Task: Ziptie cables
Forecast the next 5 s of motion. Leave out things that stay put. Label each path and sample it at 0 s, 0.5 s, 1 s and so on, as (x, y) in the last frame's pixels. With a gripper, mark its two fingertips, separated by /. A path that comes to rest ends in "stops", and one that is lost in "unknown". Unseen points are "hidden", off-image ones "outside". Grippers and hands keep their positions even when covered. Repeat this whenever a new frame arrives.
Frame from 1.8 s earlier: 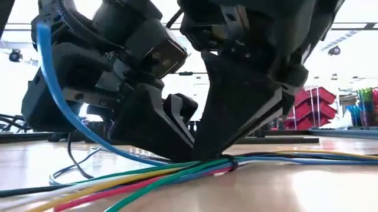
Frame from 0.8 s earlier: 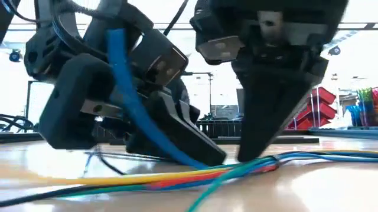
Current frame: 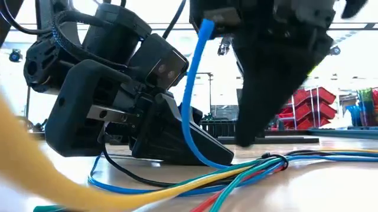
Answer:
multicolored cable bundle: (227, 175) (237, 175) (242, 175) (249, 176) (265, 177) (278, 179) (267, 179) (251, 178) (251, 178) (232, 173) (168, 131)
black zip tie: (210, 161) (210, 161) (211, 162) (219, 164) (223, 165) (212, 163) (208, 157) (207, 150) (207, 150) (189, 151) (127, 124)
left gripper: (227, 164)/(233, 155) (227, 164)/(233, 155) (228, 164)/(233, 155) (228, 164)/(234, 156) (223, 164)/(229, 156) (210, 163)/(217, 156) (181, 124)/(212, 91) (146, 74)/(208, 10) (186, 74)/(211, 67) (210, 74)/(213, 101) outside
right gripper: (242, 145)/(248, 142) (246, 147)/(252, 143) (255, 154)/(262, 151) (275, 165)/(283, 163) (288, 167)/(297, 164) outside outside outside outside outside outside

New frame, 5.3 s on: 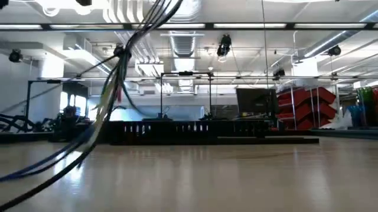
multicolored cable bundle: (115, 79) (158, 71) (160, 65) (164, 53) (156, 55) (139, 73) (153, 106) (164, 130) (168, 135) (169, 135) (176, 134)
black zip tie: (74, 78) (135, 95) (133, 90) (116, 61) (89, 40) (62, 45) (76, 74) (98, 97) (108, 93) (122, 83) (142, 91)
black slotted cable duct: (178, 132) (178, 132) (178, 132) (178, 132) (178, 132) (178, 132) (180, 132) (189, 131) (194, 131) stops
left gripper: outside (154, 48)/(155, 38) (165, 81)/(171, 75) (146, 87)/(149, 83) (105, 75)/(110, 73) (77, 82)/(81, 80) (87, 112)/(91, 110) (102, 137)/(107, 135) (102, 120)/(108, 118) (136, 82)/(141, 80) (165, 105)/(170, 102)
right gripper: outside outside outside outside (193, 29)/(198, 33) (179, 39)/(183, 43) (200, 70)/(204, 74) (224, 102)/(229, 105) (239, 123)/(243, 125) (238, 121)/(243, 123) (244, 116)/(249, 117)

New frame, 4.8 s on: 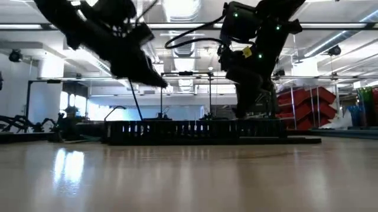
multicolored cable bundle: (170, 135) (186, 133) (192, 134) (195, 134) (200, 136) stops
black zip tie: (131, 87) (158, 97) (158, 96) (158, 96) (161, 97) (161, 101) (162, 105) stops
left gripper: (164, 88)/(167, 84) (167, 131)/(174, 128) (162, 130)/(168, 128) (162, 130)/(168, 128) (159, 109)/(162, 106) (153, 115)/(156, 112) (147, 121)/(150, 118) (142, 122)/(145, 120) (140, 118)/(143, 115) (137, 117)/(140, 114) (127, 120)/(130, 116)
right gripper: (237, 117)/(242, 118) (255, 115)/(260, 116) (272, 124)/(278, 125) (282, 114)/(292, 124) (268, 114)/(275, 112) (227, 112)/(233, 112) (186, 111)/(191, 113) (161, 113)/(166, 116) (159, 119)/(164, 121) (158, 117)/(166, 118) (157, 116)/(162, 119)

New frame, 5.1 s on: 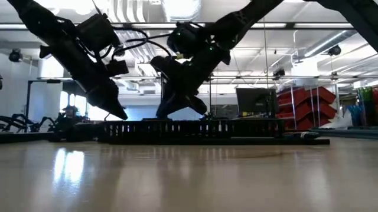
multicolored cable bundle: (200, 137) (198, 138) (183, 140) (183, 140) (183, 140) (183, 140) (183, 140) (183, 140) (184, 141) (186, 143) (213, 153)
black zip tie: (164, 108) (170, 109) (165, 105) (164, 102) (162, 100) (161, 99) (161, 101) (161, 101) (172, 98) (186, 94) (206, 95)
black slotted cable duct: (191, 131) (190, 132) (183, 133) (183, 133) (183, 133) (183, 133) (183, 133) (183, 133) (184, 134) (186, 134) (208, 139)
long black duct cover: (220, 141) (215, 143) (210, 146) (210, 146) (210, 146) (210, 146) (210, 146) (210, 146) (216, 147) (224, 148) (279, 152)
left gripper: (125, 120)/(128, 117) (106, 136)/(115, 132) (114, 130)/(122, 126) (106, 121)/(119, 113) (98, 111)/(116, 101) (92, 104)/(114, 91) (92, 104)/(114, 91) (92, 104)/(114, 91) (93, 104)/(115, 90) (94, 103)/(116, 89) (99, 94)/(117, 72)
right gripper: (157, 116)/(161, 119) (169, 116)/(173, 118) (171, 97)/(180, 103) (162, 96)/(169, 103) (153, 96)/(159, 103) (146, 96)/(151, 104) (146, 95)/(151, 102) (148, 95)/(152, 101) (158, 97)/(162, 102) (170, 100)/(175, 103) (180, 95)/(184, 99)

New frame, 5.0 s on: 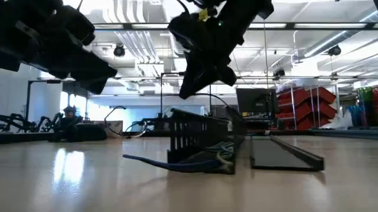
multicolored cable bundle: (213, 153) (214, 153) (214, 153) (208, 148) (221, 142) (232, 139) (239, 138) stops
black zip tie: (206, 95) (203, 103) (203, 103) (201, 101) (208, 96) (213, 102) (216, 116) (224, 115) (230, 79) (223, 72) (223, 72)
black slotted cable duct: (208, 139) (209, 139) (209, 139) (211, 136) (214, 134) (220, 133) (229, 132) stops
long black duct cover: (279, 152) (281, 152) (281, 152) (262, 151) (253, 148) (257, 147) (266, 147) stops
left gripper: (99, 94)/(117, 72) (155, 120)/(161, 115) (172, 116)/(178, 107) (184, 145)/(192, 139) (149, 146)/(157, 141) (132, 142)/(139, 136) (133, 140)/(140, 134) stops
right gripper: (180, 95)/(184, 99) (181, 98)/(185, 102) (182, 99)/(186, 102) (181, 98)/(186, 101) (184, 101)/(189, 103) (187, 109)/(193, 111) (190, 120)/(196, 122) (194, 123)/(202, 124) (190, 95)/(196, 101) (215, 75)/(220, 72) (216, 77)/(221, 77)

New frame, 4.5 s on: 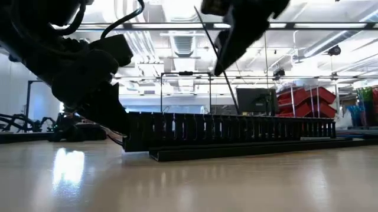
multicolored cable bundle: (241, 138) (241, 138) (241, 138) (241, 138) (241, 138) (243, 137) (244, 136) (246, 135) stops
black zip tie: (223, 72) (223, 72) (223, 73) (224, 75) (227, 76) (232, 110) (235, 118) (237, 117) (242, 117) (244, 97) (242, 63)
black slotted cable duct: (229, 131) (229, 131) (229, 131) (229, 131) (229, 131) (230, 130) (231, 129) (233, 128) stops
right gripper: (215, 75)/(220, 72) (216, 77)/(221, 77) (218, 80)/(222, 83) (218, 80)/(222, 83) (221, 82)/(225, 86) (228, 114)/(234, 117) (228, 123)/(235, 125) (227, 122)/(234, 124) (228, 122)/(236, 124) (230, 105)/(237, 107) (233, 77)/(237, 79)

